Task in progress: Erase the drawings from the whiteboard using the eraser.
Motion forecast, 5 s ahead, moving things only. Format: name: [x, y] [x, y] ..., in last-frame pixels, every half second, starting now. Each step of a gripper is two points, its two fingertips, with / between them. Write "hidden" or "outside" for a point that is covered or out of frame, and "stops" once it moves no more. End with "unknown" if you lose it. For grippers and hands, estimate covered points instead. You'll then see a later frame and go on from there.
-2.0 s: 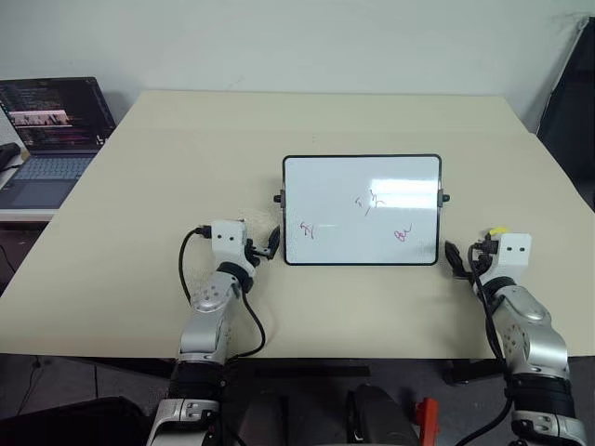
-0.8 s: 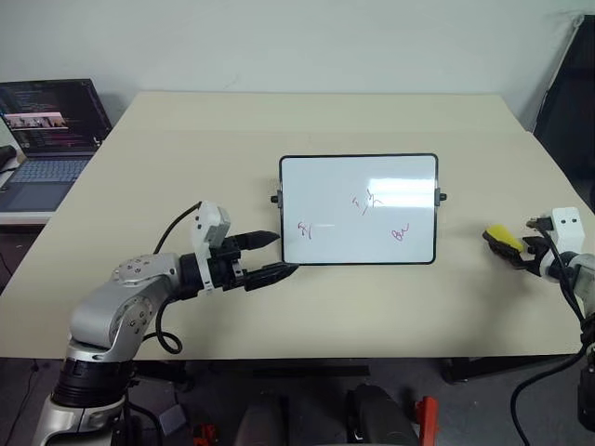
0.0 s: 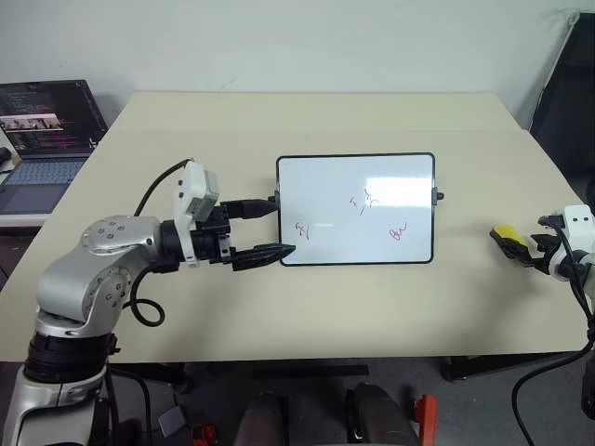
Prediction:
yellow and black eraser: [509, 240] [514, 234] [473, 157] [320, 199] [317, 204] [308, 259] [326, 198] [378, 211] [444, 219] [486, 210] [472, 193]
left gripper: [279, 206]/[297, 247] [279, 201]/[296, 242] [235, 190]/[256, 229] [221, 226]/[242, 259] [227, 227]/[247, 260] [229, 216]/[250, 251] [233, 216]/[253, 250] [237, 204]/[256, 239] [240, 190]/[258, 227] [248, 185]/[265, 224] [251, 182]/[268, 223]
right gripper: [491, 233]/[529, 235] [506, 235]/[522, 230] [454, 159]/[482, 148] [311, 207]/[324, 187] [309, 213]/[322, 192] [302, 267]/[314, 246] [319, 205]/[331, 186] [369, 220]/[381, 199] [432, 230]/[444, 207] [472, 221]/[489, 199] [457, 203]/[476, 182]

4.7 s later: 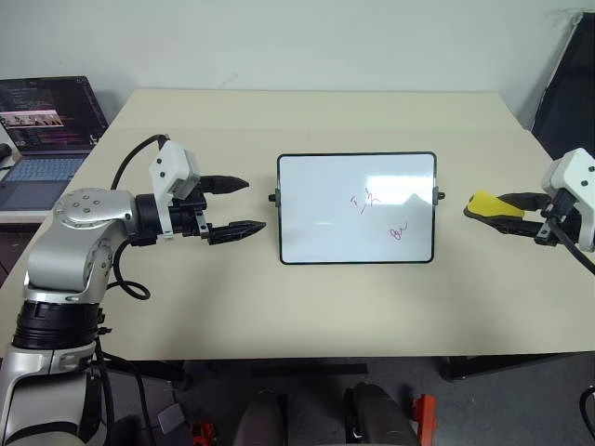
yellow and black eraser: [494, 207] [458, 184] [422, 160] [391, 175] [369, 208] [378, 186] [362, 217] [381, 183] [365, 212] [389, 196] [381, 204]
left gripper: [249, 184]/[267, 224] [252, 181]/[269, 222] [255, 179]/[272, 220] [257, 186]/[273, 226] [258, 187]/[273, 227] [260, 184]/[276, 224] [261, 183]/[277, 224] [263, 181]/[279, 222] stops
right gripper: [479, 218]/[496, 196] [442, 193]/[462, 172] [406, 169]/[428, 149] [381, 183]/[399, 165] [361, 215]/[376, 197] [370, 194]/[386, 177] [355, 225]/[368, 207] [374, 190]/[390, 174] [358, 219]/[372, 201] [381, 203]/[398, 186] [374, 212]/[390, 194]

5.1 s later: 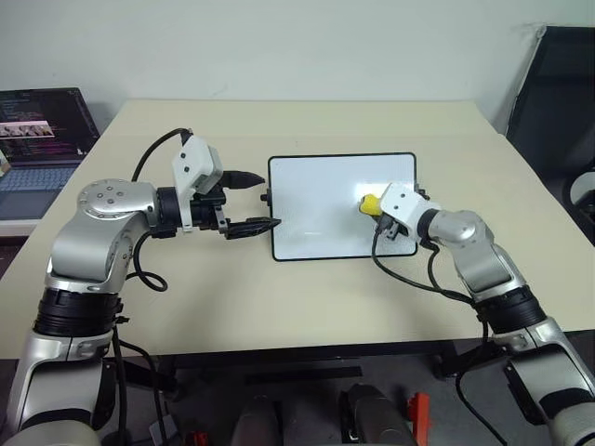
yellow and black eraser: [377, 208] [379, 199] [467, 193] [452, 196] [437, 199] [424, 201] [398, 235] [398, 229] [411, 212] [493, 226] [538, 239]
left gripper: [266, 180]/[282, 220] [266, 180]/[282, 220] [262, 181]/[278, 222] [261, 182]/[276, 223] [260, 183]/[275, 224] [261, 188]/[275, 228] [262, 189]/[277, 229] [265, 188]/[280, 229] [272, 189]/[286, 230] [326, 207]/[338, 250] [359, 219]/[369, 264]
right gripper: [371, 216]/[386, 198] [373, 206]/[388, 189] [454, 204]/[472, 183] [440, 206]/[458, 186] [426, 208]/[444, 188] [414, 208]/[432, 191] [389, 242]/[405, 225] [391, 236]/[406, 219] [404, 219]/[420, 204] [485, 231]/[504, 221] [528, 240]/[549, 233]

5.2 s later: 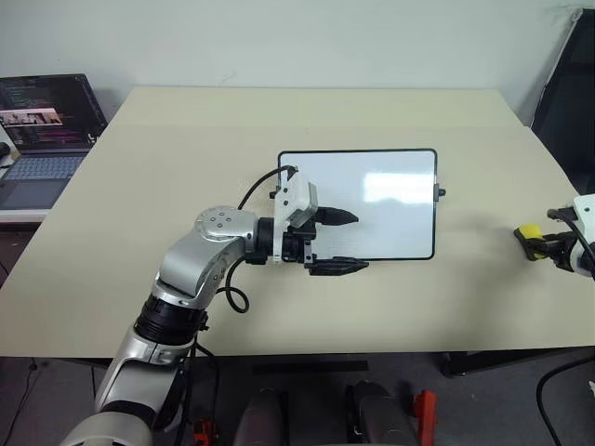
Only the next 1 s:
left gripper: [359, 219]/[369, 264] [355, 219]/[366, 263] [231, 133]/[270, 150]
right gripper: [522, 242]/[542, 235] [509, 239]/[543, 234] [478, 214]/[516, 208]

